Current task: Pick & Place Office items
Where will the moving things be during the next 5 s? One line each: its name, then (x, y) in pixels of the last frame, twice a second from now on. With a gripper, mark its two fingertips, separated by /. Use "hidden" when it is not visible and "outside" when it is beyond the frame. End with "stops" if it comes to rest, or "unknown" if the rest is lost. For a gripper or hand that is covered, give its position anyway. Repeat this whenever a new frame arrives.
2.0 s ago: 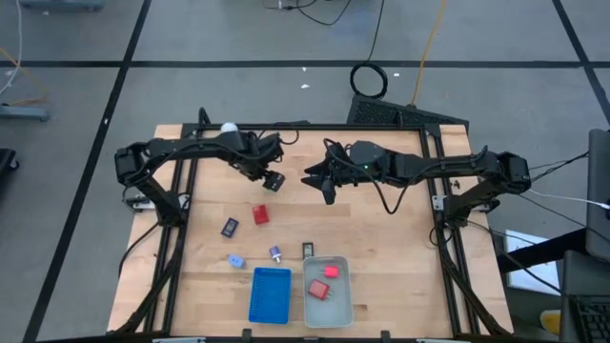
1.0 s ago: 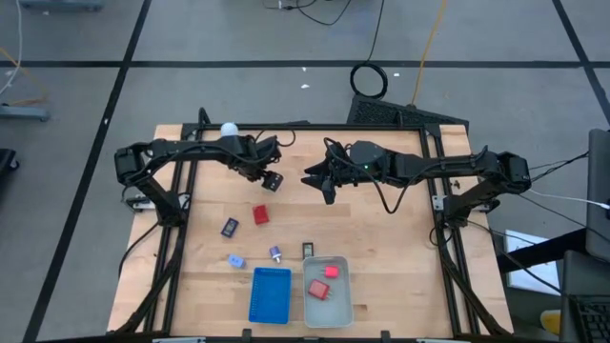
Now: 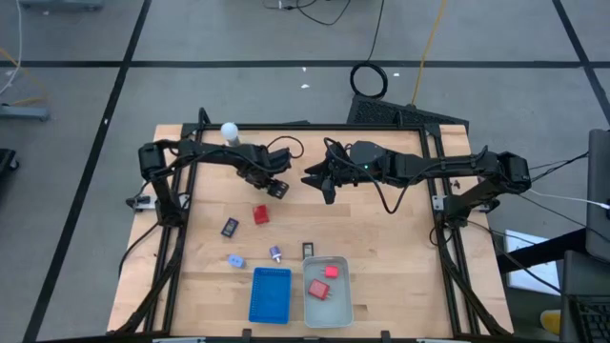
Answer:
light green charger plug: hidden hidden hidden hidden (292, 184) (295, 183) (309, 217) (323, 252) hidden hidden hidden
robot's left gripper: (262, 185)/(274, 191) (265, 186)/(271, 189) (269, 182)/(274, 186) (275, 181)/(279, 185) (294, 189)/(298, 194) (298, 186)/(300, 194) (313, 216)/(313, 225) (327, 255)/(326, 264) (322, 264)/(321, 273) stops
robot's right gripper: (302, 179)/(305, 171) (302, 179)/(305, 171) (302, 178)/(306, 170) (328, 140)/(333, 132) (340, 128)/(345, 122) (347, 120)/(353, 114) (353, 124)/(360, 118) (358, 122)/(365, 117) (363, 118)/(371, 112) stops

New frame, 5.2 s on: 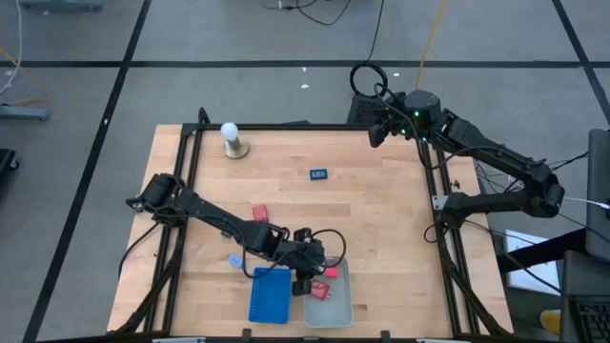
robot's left gripper: (322, 265)/(322, 273) (324, 259)/(324, 279) (333, 262)/(334, 279) (316, 197)/(319, 213) (294, 182)/(298, 200) (290, 166)/(295, 181) (293, 149)/(299, 160) (291, 144)/(299, 152) (291, 145)/(299, 154) (290, 153)/(298, 163) (289, 154)/(296, 164)
robot's right gripper: (364, 118)/(372, 112) (364, 119)/(371, 113) (358, 133)/(363, 127) (345, 157)/(349, 149) (331, 167)/(334, 159) (323, 147)/(327, 138) (328, 152)/(332, 134) (324, 153)/(321, 137) (323, 170)/(320, 154) (315, 177)/(312, 162) (319, 175)/(317, 160)

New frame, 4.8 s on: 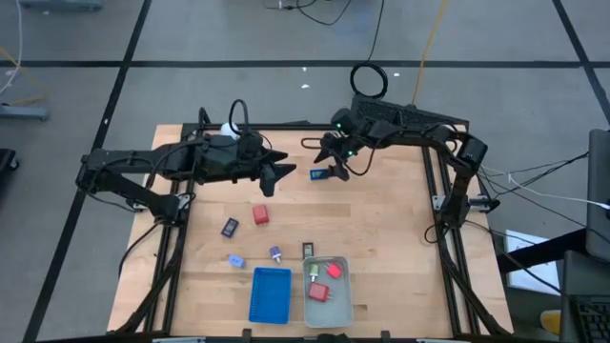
robot's right gripper: (317, 177)/(314, 163) (320, 175)/(316, 158) (319, 174)/(317, 157) (321, 179)/(320, 162) (318, 181)/(318, 164) (316, 185)/(315, 169) (315, 186)/(315, 170) (318, 188)/(318, 173) (316, 188)/(316, 180) (313, 191)/(313, 183) (313, 178)/(314, 170)

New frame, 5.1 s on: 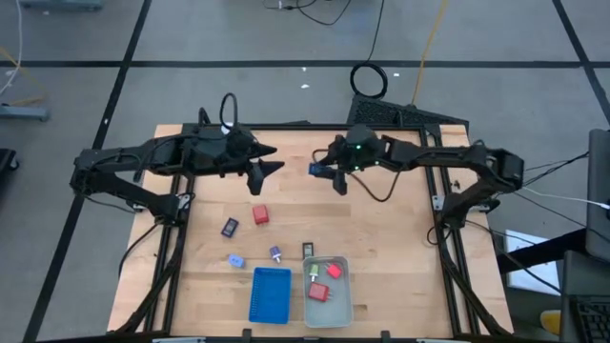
robot's left gripper: (278, 150)/(285, 163) (276, 148)/(283, 158) (272, 160)/(282, 160) (295, 166)/(307, 163) (304, 161)/(317, 157) (312, 165)/(324, 162) (316, 164)/(327, 162) (317, 164)/(325, 162) stops
robot's right gripper: (314, 174)/(315, 167) (317, 169)/(317, 160) (318, 170)/(319, 160) (318, 172)/(319, 161) (317, 169)/(318, 158) (312, 168)/(313, 158) (310, 173)/(311, 162) (310, 168)/(312, 158) (311, 164)/(313, 154) stops

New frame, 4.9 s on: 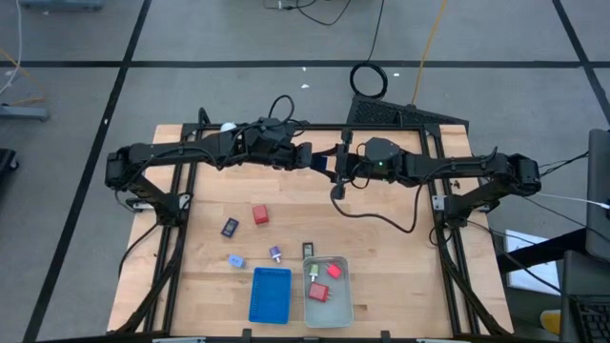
blue camera battery: (317, 163) (318, 162) (319, 159) (306, 164) (293, 178) (278, 206) (265, 232) (258, 250) (255, 257) (257, 261) (260, 266)
robot's left gripper: (319, 164)/(321, 164) (321, 166)/(323, 166) (321, 165)/(323, 164) (313, 162)/(315, 162) (289, 178)/(292, 179) (275, 209)/(276, 212) (270, 236)/(271, 239) (263, 258)/(263, 262) (258, 262)/(257, 267) (260, 260)/(257, 265) (265, 269)/(262, 274)
robot's right gripper: (312, 162)/(314, 152) (311, 164)/(314, 147) (315, 163)/(320, 144) (326, 164)/(331, 145) (342, 163)/(350, 147) (345, 161)/(354, 148) (347, 160)/(357, 148) (347, 162)/(357, 151) (339, 162)/(348, 153) (341, 155)/(352, 147) (341, 155)/(352, 146)

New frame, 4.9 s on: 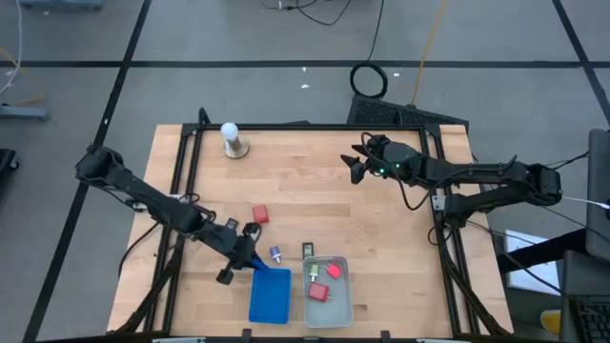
blue camera battery: (259, 265) (263, 270) (267, 276) (269, 279) (269, 280) (270, 282) (273, 287) stops
robot's left gripper: (263, 266)/(260, 271) (264, 279)/(261, 283) (269, 280)/(267, 285) (273, 280)/(271, 285) (273, 283)/(270, 288) (273, 282)/(270, 289) (280, 274)/(274, 289) (288, 258)/(284, 271) (288, 216)/(292, 227) (267, 203)/(274, 213) (250, 199)/(259, 208)

